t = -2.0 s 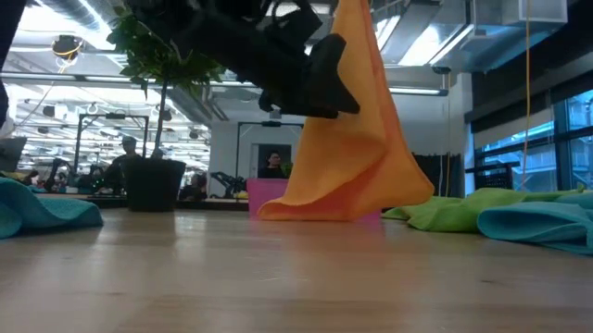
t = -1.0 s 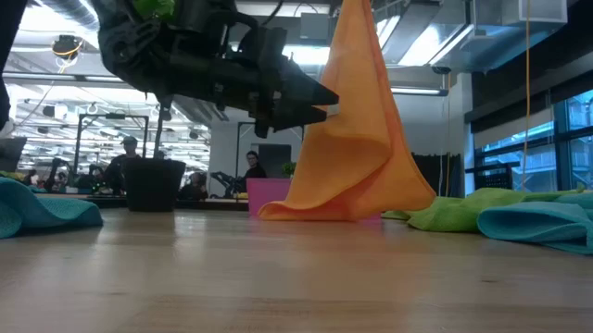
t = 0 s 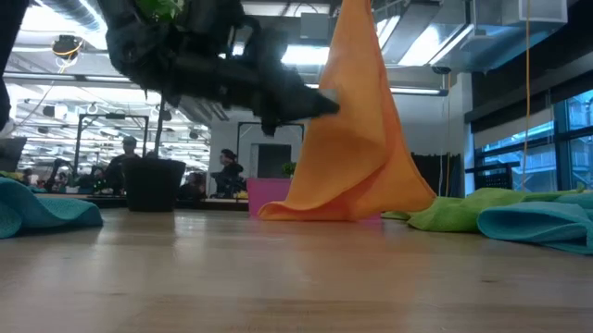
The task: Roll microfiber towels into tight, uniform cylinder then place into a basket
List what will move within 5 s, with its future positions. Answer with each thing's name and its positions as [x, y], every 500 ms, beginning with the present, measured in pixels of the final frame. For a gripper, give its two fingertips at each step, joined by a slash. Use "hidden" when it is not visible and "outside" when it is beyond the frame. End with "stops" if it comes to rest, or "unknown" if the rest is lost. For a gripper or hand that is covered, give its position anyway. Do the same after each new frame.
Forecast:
orange microfiber towel: [355, 139] [329, 120] [307, 110] [293, 111] [278, 112] [273, 128] [275, 153] [276, 178] [281, 201] [284, 217] [284, 226]
left gripper: [336, 110]/[339, 106] [265, 51]/[268, 47] [213, 13]/[216, 10] [190, 8]/[194, 6] [167, 2]/[171, 2] [155, 26]/[159, 25] [150, 69]/[155, 66] [145, 112]/[150, 107] [164, 154]/[169, 150] [178, 148]/[183, 145] [188, 135]/[194, 133]
right gripper: outside outside outside outside [387, 17]/[383, 12] [398, 38]/[393, 33] [415, 73]/[410, 69] [433, 108]/[427, 105] [426, 159]/[420, 155] [416, 160]/[410, 156] [405, 148]/[401, 144]

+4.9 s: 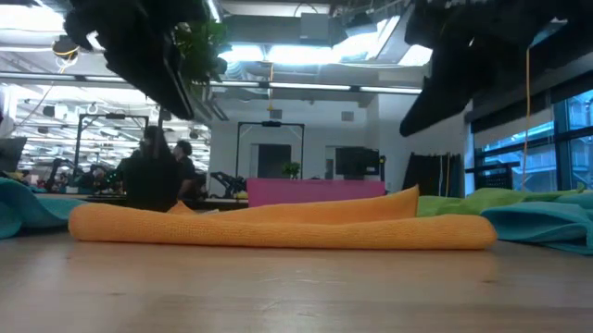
orange microfiber towel: [284, 226] [284, 226] [280, 229] [285, 230] [289, 230] [289, 230] [289, 230] [289, 230] [289, 230] [288, 229] [257, 230]
left gripper: [187, 118]/[193, 116] [193, 203]/[199, 201] [164, 212]/[172, 210] [183, 168]/[190, 165] [196, 147]/[202, 143] [173, 172]/[181, 169] [150, 170]/[161, 166] [126, 189]/[139, 185] [115, 222]/[128, 218] [131, 225]/[142, 223] [85, 227]/[99, 226]
right gripper: [405, 135]/[400, 130] [408, 200]/[402, 197] [425, 224]/[418, 221] [429, 194]/[422, 190] [413, 171]/[407, 167] [396, 179]/[391, 174] [382, 160]/[377, 155] [381, 173]/[377, 169] [405, 211]/[400, 208] [453, 230]/[446, 227] [470, 230]/[462, 227]

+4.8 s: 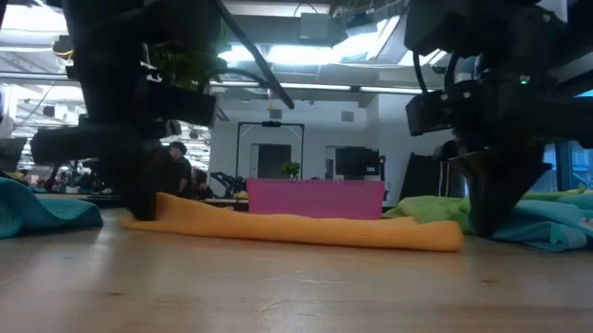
orange microfiber towel: [286, 228] [225, 232] [218, 233] [224, 232] [256, 228] [281, 224] [281, 224] [281, 224] [281, 224] [276, 232] [276, 232]
left gripper: [142, 220]/[152, 219] [38, 216]/[54, 213] [92, 157]/[102, 153] [137, 214]/[145, 211] [138, 215]/[147, 213] [143, 216]/[151, 214] [169, 193]/[177, 191] [212, 123]/[218, 119] [232, 108]/[237, 105] [231, 173]/[236, 168] [226, 185]/[232, 181]
right gripper: [485, 236]/[476, 232] [437, 209]/[430, 206] [374, 161]/[367, 156] [418, 227]/[410, 222] [418, 223]/[410, 220] [415, 207]/[410, 205] [326, 153]/[320, 149] [264, 155]/[257, 150] [246, 197]/[237, 190] [261, 189]/[254, 183] [392, 171]/[386, 167]

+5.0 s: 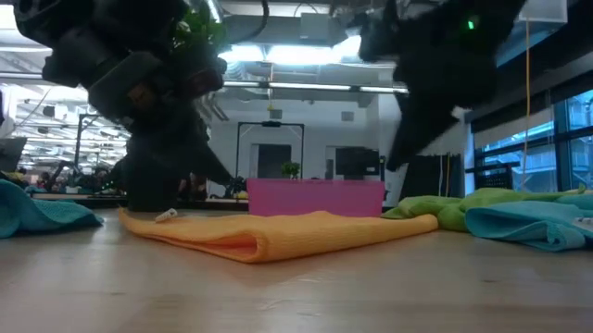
orange microfiber towel: [276, 232] [271, 231] [265, 230] [258, 229] [250, 229] [248, 228] [248, 228] [248, 228] [251, 222] [254, 212] [258, 202]
left gripper: [226, 185]/[232, 181] [192, 201]/[199, 198] [170, 211]/[178, 208] [195, 196]/[202, 191] [221, 180]/[227, 175] [229, 174]/[235, 169] [231, 172]/[237, 167] [233, 171]/[239, 166] stops
right gripper: [392, 171]/[386, 167] [388, 199]/[382, 196] [382, 219]/[375, 216] [367, 203]/[360, 199] [351, 186]/[346, 182] [382, 131]/[349, 124] [381, 140]/[343, 126] [374, 187]/[338, 163] [361, 199]/[332, 175] [346, 182]/[326, 166] [330, 166]/[320, 156]

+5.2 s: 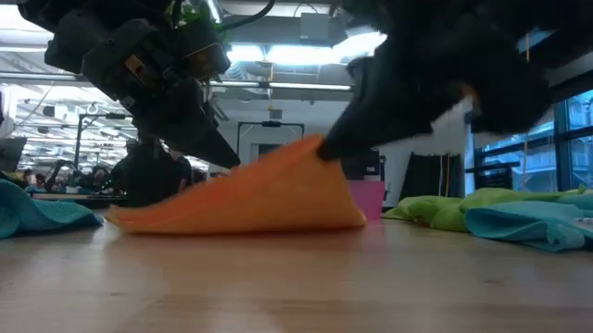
orange microfiber towel: [259, 198] [268, 194] [277, 190] [279, 190] [280, 191] [284, 192] [281, 170] [274, 166] [267, 200] [257, 211] [246, 213]
left gripper: [234, 167]/[240, 163] [231, 151]/[237, 146] [229, 135]/[235, 129] [186, 182]/[194, 160] [172, 216]/[174, 183] [187, 205]/[188, 187] [178, 152]/[184, 143] [166, 133]/[174, 125] [171, 186]/[178, 180] [167, 204]/[174, 200] [159, 204]/[168, 200]
right gripper: [324, 159]/[318, 153] [335, 154]/[329, 147] [346, 148]/[341, 142] [349, 149]/[344, 142] [350, 150]/[345, 143] [353, 154]/[347, 147] [393, 123]/[386, 115] [404, 110]/[397, 102] [352, 161]/[347, 154] [331, 187]/[327, 183] [324, 183]/[319, 179]

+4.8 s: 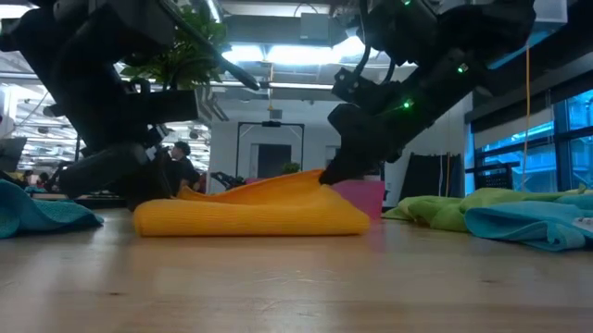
orange microfiber towel: [253, 210] [235, 217] [235, 218] [235, 219] [235, 219] [262, 220] stops
left gripper: [163, 204]/[170, 200] [154, 203]/[165, 200] [200, 157]/[207, 154] [194, 184]/[201, 181] [201, 205]/[208, 202] [209, 161]/[217, 153] [177, 158]/[189, 147] [159, 182]/[189, 171] [141, 207]/[188, 195] [160, 234]/[186, 209] [172, 232]/[186, 213]
right gripper: [323, 184]/[319, 179] [324, 182]/[319, 178] [316, 179]/[310, 174] [314, 198]/[309, 193] [319, 213]/[313, 209] [341, 183]/[334, 178] [351, 181]/[338, 173] [356, 211]/[341, 192] [360, 240]/[344, 211] [354, 240]/[340, 212] [353, 239]/[343, 216]

